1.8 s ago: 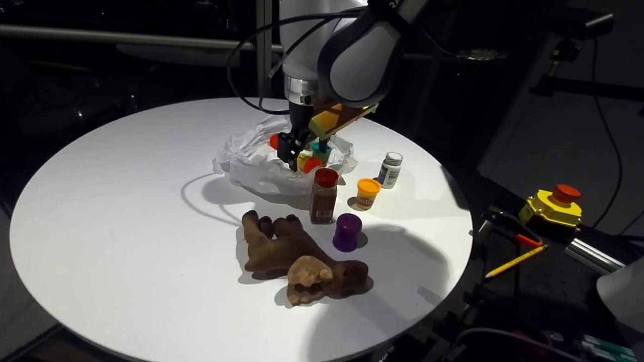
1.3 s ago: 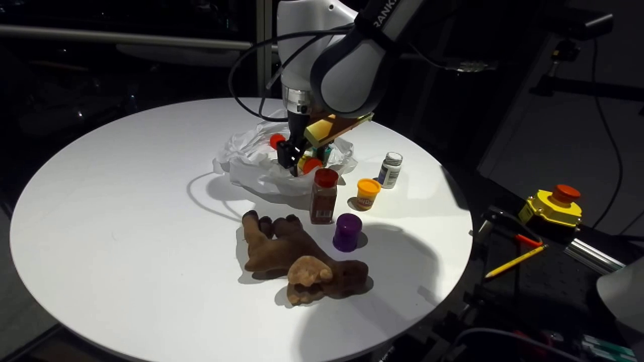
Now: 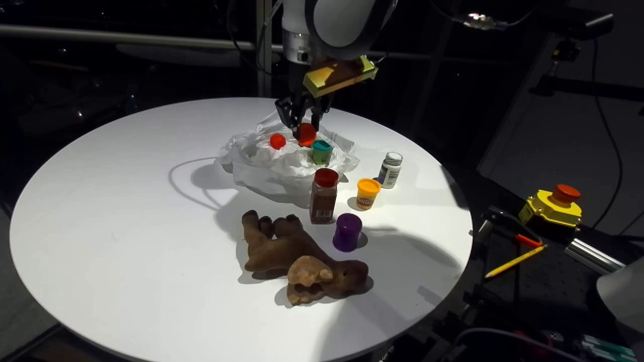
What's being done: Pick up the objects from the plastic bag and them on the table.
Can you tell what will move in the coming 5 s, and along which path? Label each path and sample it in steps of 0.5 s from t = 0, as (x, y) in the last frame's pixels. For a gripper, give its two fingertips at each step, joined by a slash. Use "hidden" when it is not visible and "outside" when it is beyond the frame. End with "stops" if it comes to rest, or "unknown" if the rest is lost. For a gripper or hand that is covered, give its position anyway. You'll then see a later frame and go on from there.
yellow tub with red-orange lid: (305, 133) (343, 122) (395, 157) (401, 179) (404, 194) (401, 199) stops
gripper: (314, 129)/(298, 137) (353, 116)/(338, 126) (404, 147)/(397, 161) (412, 164)/(410, 180) (411, 189)/(409, 205) (404, 148)/(395, 174) (374, 97)/(356, 115) (314, 126)/(295, 144) (283, 139)/(263, 158) (285, 129)/(264, 146) (291, 133)/(269, 149)

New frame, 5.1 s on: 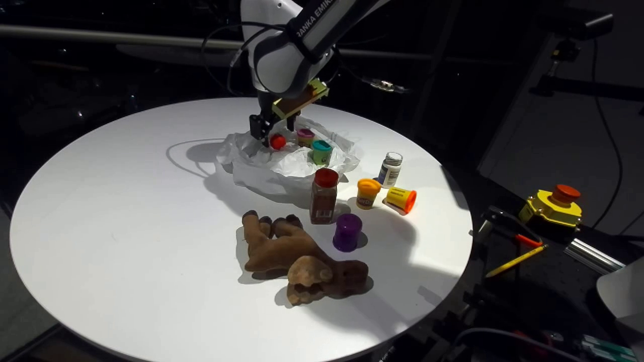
red toy strawberry: (277, 142) (279, 142) (283, 141) (289, 109) (324, 103) (348, 122) (356, 146) (361, 150) stops
gripper: (290, 129)/(268, 145) (286, 134)/(272, 143) (288, 135)/(277, 142) (287, 105)/(274, 112) (336, 84)/(323, 91) (353, 140)/(341, 146) (360, 145)/(348, 152) (371, 125)/(349, 133) (350, 90)/(320, 93) (329, 125)/(293, 126) (330, 156)/(294, 155)

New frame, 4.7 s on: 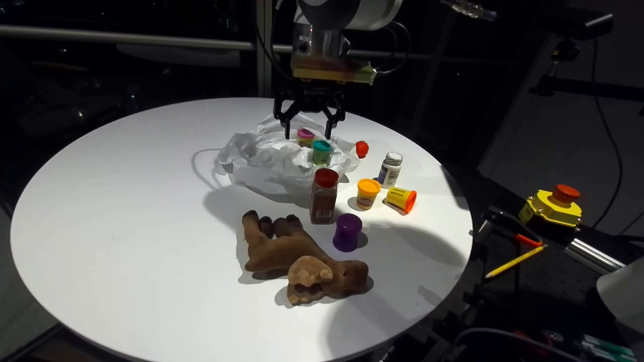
tub with teal lid: (321, 153) (321, 153) (321, 153) (321, 153) (320, 146) (318, 132) (316, 119) (349, 116) (381, 133) (393, 150) (394, 158)
gripper: (327, 137)/(290, 137) (331, 160)/(296, 158) (330, 154)/(296, 148) (335, 152)/(303, 145) (330, 153)/(310, 149) (329, 149)/(312, 146) (313, 123)/(293, 119) (362, 113)/(342, 109) (394, 132)/(375, 129) (406, 150)/(388, 151) (408, 151)/(379, 154)

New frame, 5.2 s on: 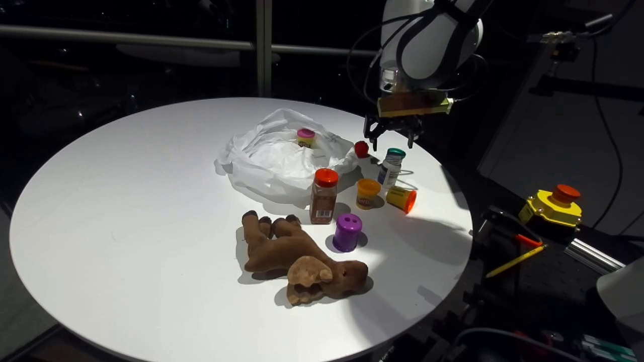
gripper: (408, 146)/(376, 149) (385, 94)/(351, 98) (323, 90)/(285, 89) (308, 141)/(273, 140) (311, 139)/(279, 136) (314, 141)/(284, 137) (326, 137)/(298, 133) (329, 136)/(303, 132) (323, 138)/(295, 134) (322, 141)/(300, 138) (312, 132)/(296, 130)

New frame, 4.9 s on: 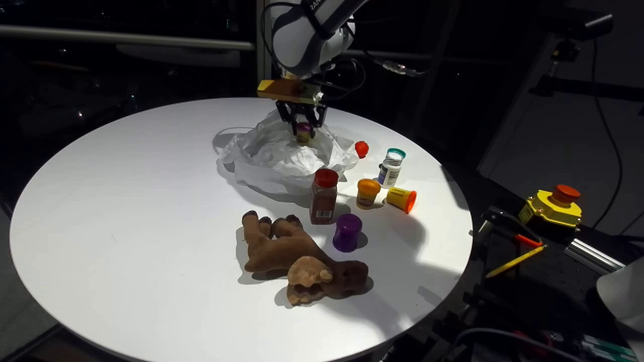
yellow tub with pink lid: (303, 133) (303, 109) (318, 117) (359, 147) (405, 179) (406, 202) (392, 206) (378, 208) (373, 210) (373, 216) (373, 216)
gripper: (313, 135)/(298, 133) (313, 109)/(295, 108) (329, 114)/(308, 118) (367, 141)/(348, 150) (416, 173)/(406, 187) (414, 204)/(408, 223) (394, 195)/(389, 214) (379, 199)/(373, 216) (376, 201)/(371, 218) (376, 187)/(369, 218) (393, 130)/(385, 157)

